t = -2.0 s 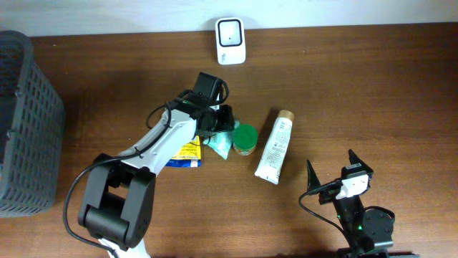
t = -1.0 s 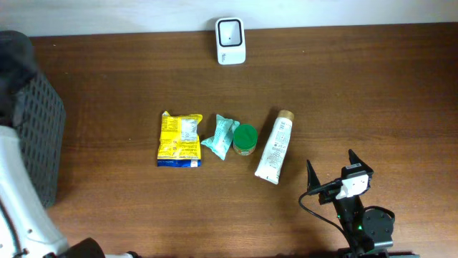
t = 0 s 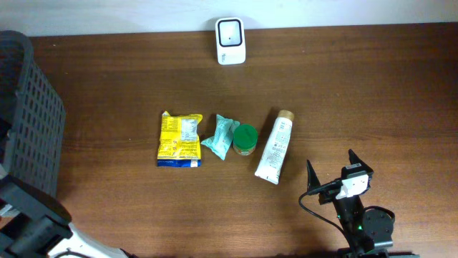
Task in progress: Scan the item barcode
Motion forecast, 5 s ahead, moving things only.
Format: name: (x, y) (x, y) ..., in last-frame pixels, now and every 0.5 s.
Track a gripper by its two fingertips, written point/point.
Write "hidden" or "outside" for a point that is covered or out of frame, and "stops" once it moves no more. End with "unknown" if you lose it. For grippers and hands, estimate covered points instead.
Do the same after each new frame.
robot's left gripper: outside outside outside/(3, 158) outside/(4, 163) outside outside outside (169, 95)/(169, 95) (208, 114)/(208, 114) (201, 114)/(215, 120) (141, 80)/(179, 88)

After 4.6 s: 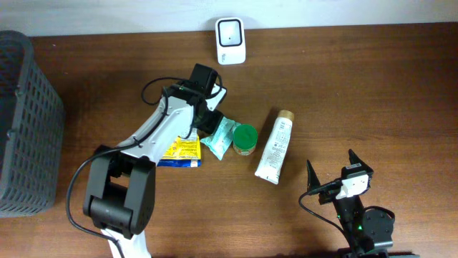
robot's left gripper: (197, 117)/(214, 124) (108, 78)/(150, 82) (51, 93)/(94, 86) stops
robot's right gripper: (308, 161)/(344, 153) (308, 161)/(344, 153) (308, 161)/(344, 153) (308, 161)/(344, 153) (308, 161)/(344, 153) (306, 160)/(343, 150) (299, 164)/(334, 146) (292, 153)/(324, 138) (287, 152)/(310, 147) (297, 143)/(315, 149) (288, 137)/(300, 142)

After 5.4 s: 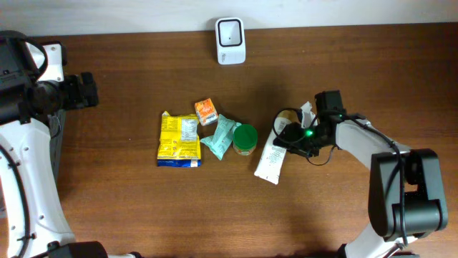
white tube with gold cap: (275, 147) (276, 143) (277, 141) (276, 145) (281, 130) (281, 123) (269, 66) (254, 23) (246, 24) (245, 29) (265, 47)
robot's right gripper: (275, 143)/(286, 148) (279, 145)/(279, 145) (277, 143)/(283, 142) (273, 152)/(273, 152) (280, 135)/(280, 135) (274, 136)/(274, 136) (254, 60)/(254, 60) (260, 17)/(260, 17) (250, 35)/(251, 35) (255, 35)/(255, 35) (246, 38)/(247, 38)

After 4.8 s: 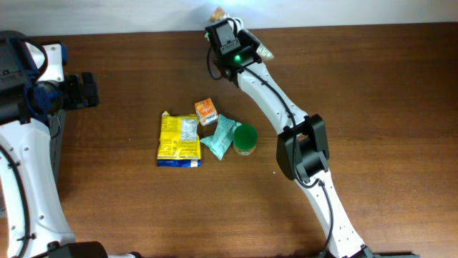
white tube with gold cap: (243, 34) (297, 65) (351, 96) (355, 112) (360, 127) (362, 137) stops
robot's right gripper: (250, 44)/(250, 43) (296, 32)/(297, 32) (346, 103)/(347, 103) (358, 134)/(359, 135) (347, 121)/(362, 128) (271, 130)/(286, 125) (245, 129)/(267, 120) (236, 129)/(256, 119) (231, 134)/(251, 122) (233, 140)/(256, 126) (233, 144)/(254, 132)

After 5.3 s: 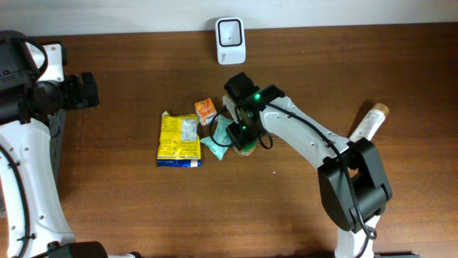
jar with green lid: (245, 140) (235, 118) (236, 100) (233, 64) (230, 40) (227, 17) (235, 16) (237, 16) hidden (289, 70) (319, 79)
robot's right gripper: (235, 142)/(251, 133) (230, 116)/(243, 109) (242, 92)/(246, 89) (233, 57)/(241, 53) (221, 19)/(237, 7) (222, 25)/(226, 7) (236, 30)/(236, 11) (238, 32)/(235, 14) (231, 29)/(236, 10) (273, 74)/(282, 55) (330, 91)/(343, 84)

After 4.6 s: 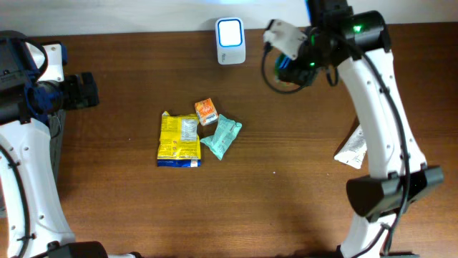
teal packet: (222, 137) (222, 137) (222, 137) (222, 137) (222, 137) (222, 137) (227, 140) (233, 143) (243, 132) stops
jar with green lid: (289, 70) (326, 82) (363, 94) stops
robot's right gripper: (283, 75)/(293, 59) (337, 90)/(351, 82) (351, 92)/(380, 87) (344, 78)/(378, 75) (258, 86)/(280, 84) (185, 129)/(203, 123) (185, 143)/(206, 138) (194, 152)/(215, 147) (228, 143)/(250, 139) (254, 117)/(275, 115) (252, 128)/(263, 131)

